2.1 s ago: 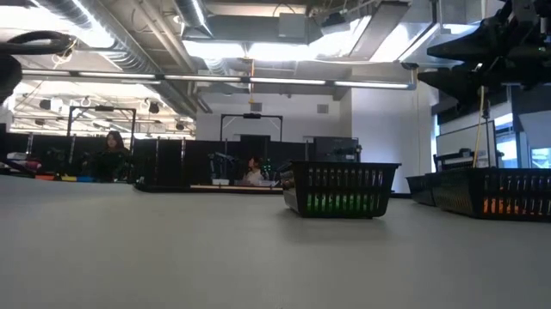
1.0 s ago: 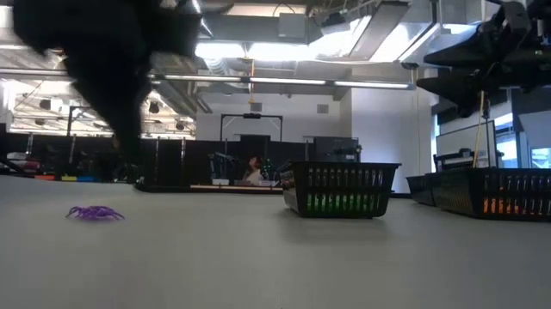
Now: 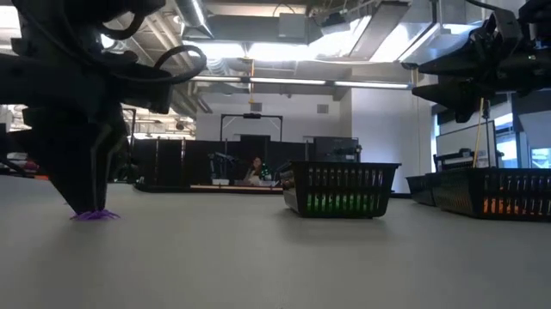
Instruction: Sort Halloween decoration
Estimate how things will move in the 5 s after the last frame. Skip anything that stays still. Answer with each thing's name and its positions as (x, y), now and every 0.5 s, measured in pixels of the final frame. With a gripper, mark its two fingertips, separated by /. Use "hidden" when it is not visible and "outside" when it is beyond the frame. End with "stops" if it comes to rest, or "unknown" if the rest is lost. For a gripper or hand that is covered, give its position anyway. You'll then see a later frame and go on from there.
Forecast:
purple toy spider: (96, 215) (85, 212) (142, 150) (232, 82) (310, 36) (355, 10) (353, 16) (351, 19) hidden (342, 64) hidden
purple toy spider: (90, 215) (73, 209) (74, 218) (82, 227) stops
robot's left gripper: (89, 214)/(78, 219) (85, 218)/(81, 220) (132, 153)/(132, 153) (295, 18)/(295, 18) (353, 1)/(353, 1) outside outside outside (355, 8)/outside (294, 31)/(301, 23) (269, 56)/(277, 48)
robot's right gripper: (417, 72)/(412, 93) (417, 72)/(412, 93) (417, 72)/(412, 93) (424, 51)/(412, 75) (421, 39)/(402, 62) (386, 32)/(366, 55) (350, 4)/(323, 34) (340, 14)/(329, 27) (333, 29)/(332, 30) (353, 87)/(353, 88) (430, 115)/(431, 116)

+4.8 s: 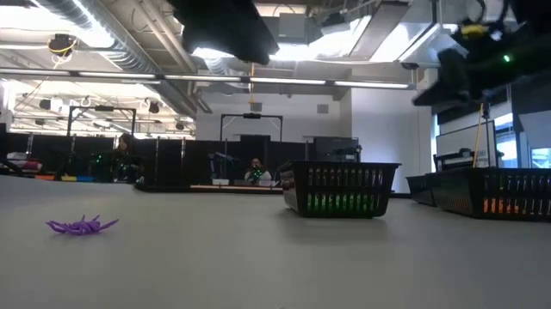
purple toy spider: (82, 227) (82, 227) (82, 227) (83, 227) (84, 227) (84, 227) (145, 173) (223, 106) (306, 49) (339, 45) (343, 46)
robot's left gripper: (269, 59)/(276, 52) (272, 54)/(280, 46) (272, 54)/(278, 45) (166, 132)/(161, 124) (94, 229)/(75, 234) (92, 238)/(90, 238) (170, 169)/(170, 169) (245, 99)/(245, 99) (321, 42)/(321, 42) (359, 32)/(359, 32) (354, 37)/(354, 37)
robot's right gripper: (410, 102)/(411, 102) (435, 124)/(440, 126) (413, 79)/(413, 92) (411, 57)/(405, 74) (396, 66)/(392, 82) (393, 68)/(389, 84) (393, 68)/(389, 84) (396, 63)/(390, 80) (395, 43)/(384, 64) (381, 10)/(360, 34) (357, 40)/(341, 61)

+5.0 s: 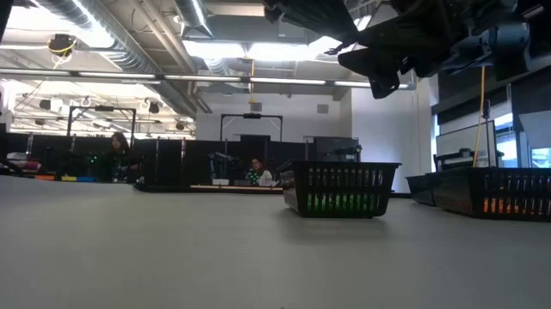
robot's left gripper: (354, 37)/(354, 37) (355, 34)/(355, 34) (354, 35)/(354, 35) (328, 26)/(330, 26) outside (198, 56)/(200, 53) (206, 86)/(208, 83) (212, 35)/(214, 24) (175, 0)/outside (152, 33)/(152, 33) (149, 46)/(149, 46)
robot's right gripper: (357, 40)/(341, 61) (335, 45)/(321, 66) (326, 53)/(322, 58) (335, 68)/(335, 68) (362, 84)/(362, 84) (408, 145)/(411, 145) (396, 140)/(405, 144) (375, 84)/(377, 93) (407, 30)/(406, 38) (444, 35)/(443, 38) (424, 89)/(424, 89)

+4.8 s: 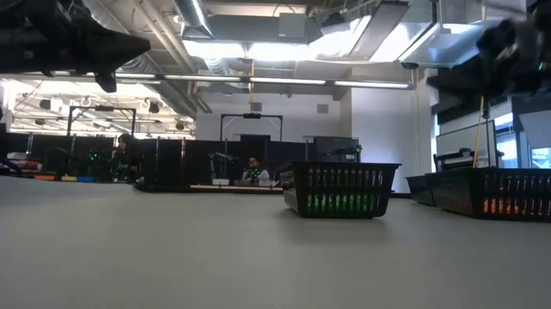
robot's left gripper: (149, 43)/(149, 43) (151, 56)/(151, 55) stops
robot's right gripper: (429, 77)/(428, 77) (424, 89)/(424, 89) (422, 93)/(422, 93) stops

